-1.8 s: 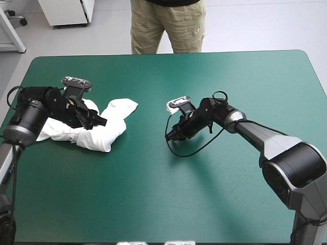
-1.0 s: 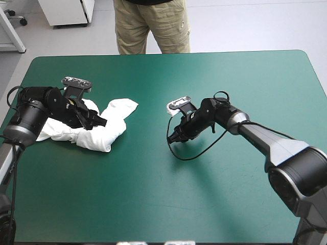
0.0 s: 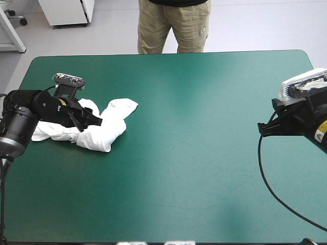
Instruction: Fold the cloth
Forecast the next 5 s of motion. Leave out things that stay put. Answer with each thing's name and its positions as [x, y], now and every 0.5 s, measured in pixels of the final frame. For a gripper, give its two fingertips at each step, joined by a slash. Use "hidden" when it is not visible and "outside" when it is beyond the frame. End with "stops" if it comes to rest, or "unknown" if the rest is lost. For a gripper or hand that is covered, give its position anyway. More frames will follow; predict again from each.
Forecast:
white T-shirt: [90, 126] [90, 126] [90, 125] [98, 124] [177, 146] [200, 169] [199, 173] stops
left gripper: [82, 128]/[91, 111] [74, 130]/[81, 114] [79, 131]/[83, 125] [89, 130]/[91, 127] [162, 155]/[165, 153] [181, 173]/[188, 168] [173, 155]/[186, 143] [160, 152]/[172, 140] [147, 149]/[158, 137] [145, 148]/[151, 141] [148, 148]/[151, 145]
right gripper: [276, 128]/[273, 101] [313, 145]/[310, 115] [313, 150]/[308, 120] [314, 151]/[309, 121] [315, 150]/[310, 120] [315, 150]/[310, 120] [315, 150]/[310, 120] [315, 149]/[310, 119] [314, 148]/[309, 118] [287, 157]/[285, 132] [255, 168]/[254, 149]

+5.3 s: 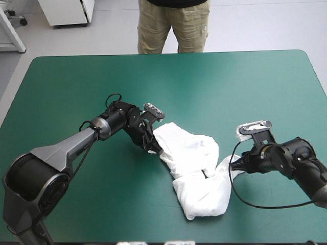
white T-shirt: [199, 173] [192, 162] [185, 150] [177, 129] [162, 81] [148, 130] [159, 129] [170, 128] [175, 124] [178, 121] [178, 121]
left gripper: [148, 148]/[151, 145] [134, 131]/[136, 128] [119, 113]/[122, 110] [96, 88]/[98, 84] [34, 29]/[36, 23] outside outside [110, 74]/[112, 71] [113, 85]/[119, 77] [116, 101]/[125, 88] [114, 124]/[124, 110]
right gripper: [246, 171]/[244, 154] [253, 158]/[250, 145] [259, 144]/[257, 136] [274, 121]/[272, 118] [326, 64]/[326, 60] outside outside [257, 105]/[255, 102] [275, 103]/[274, 94] [293, 103]/[293, 86] [284, 116]/[283, 97]

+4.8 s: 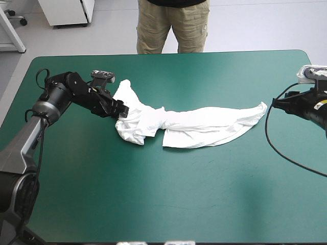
white T-shirt: [178, 121] [178, 121] [178, 121] [178, 120] [178, 120] [178, 120] [177, 121] [174, 124] [147, 83] [138, 101] [140, 140]
left gripper: [112, 117]/[122, 103] [119, 138]/[127, 125] [120, 137]/[126, 128] [122, 135]/[124, 132] [122, 136]/[125, 133] [122, 136]/[125, 133] [121, 138]/[123, 135] [102, 134]/[105, 131] [29, 56]/[32, 51] [25, 55]/[27, 50] [53, 86]/[56, 82]
right gripper: [288, 112]/[287, 93] [277, 124]/[275, 104] [279, 126]/[278, 106] [281, 128]/[281, 109] [267, 123]/[267, 107] [261, 115]/[259, 100] [257, 117]/[256, 111] [261, 98]/[260, 95] [298, 43]/[296, 38] [299, 62]/[297, 57] [283, 107]/[281, 102]

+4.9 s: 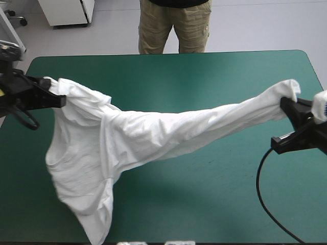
left gripper: [46, 85]/[49, 81] [99, 93]/[101, 90] [111, 98]/[113, 94] [102, 103]/[106, 91] [90, 122]/[96, 105] [79, 172]/[85, 154] [90, 176]/[94, 160] [91, 169]/[93, 162] [90, 166]/[92, 163] stops
right gripper: [286, 105]/[283, 101] [267, 116]/[266, 112] [263, 109]/[262, 105] [264, 105]/[262, 95] [264, 106]/[262, 90] [261, 117]/[260, 100] [260, 120]/[258, 104] [260, 121]/[258, 107] [259, 120]/[257, 109] [257, 118]/[255, 110] [254, 116]/[253, 111]

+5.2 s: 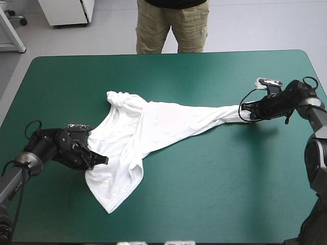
white T-shirt: [143, 138] [149, 116] [155, 94] [157, 119] [151, 136] [157, 130] [160, 123] stops
left gripper: [90, 164]/[92, 161] outside outside outside [68, 80]/[71, 77] [86, 70]/[88, 67] [97, 82]/[102, 70] [102, 96]/[107, 82] [106, 118]/[111, 103] [111, 141]/[116, 126] [115, 158]/[119, 146]
right gripper: [253, 115]/[252, 112] outside outside outside [271, 115]/[269, 112] [266, 100]/[265, 97] [265, 100]/[264, 87] [271, 96]/[271, 79] [273, 98]/[272, 80] [273, 101]/[273, 84] [274, 106]/[274, 87]

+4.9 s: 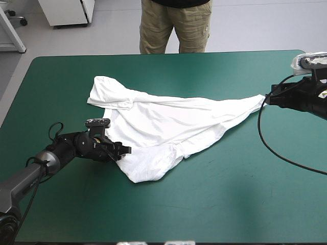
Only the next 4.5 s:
white T-shirt: [160, 122] [160, 123] [159, 124] [159, 124] [161, 123] [175, 115] [160, 103] [149, 106] [156, 122] [163, 138]
left gripper: [115, 160]/[120, 144] [113, 154]/[115, 150] [109, 156]/[111, 153] [109, 156]/[111, 153] [103, 148]/[105, 145] [81, 102]/[83, 99] outside outside outside [108, 76]/[111, 75]
right gripper: [273, 104]/[273, 86] [271, 111]/[271, 93] [260, 114]/[259, 99] [258, 112]/[256, 101] [255, 106]/[254, 103] [269, 85]/[267, 82] outside outside outside [246, 91]/[244, 88]

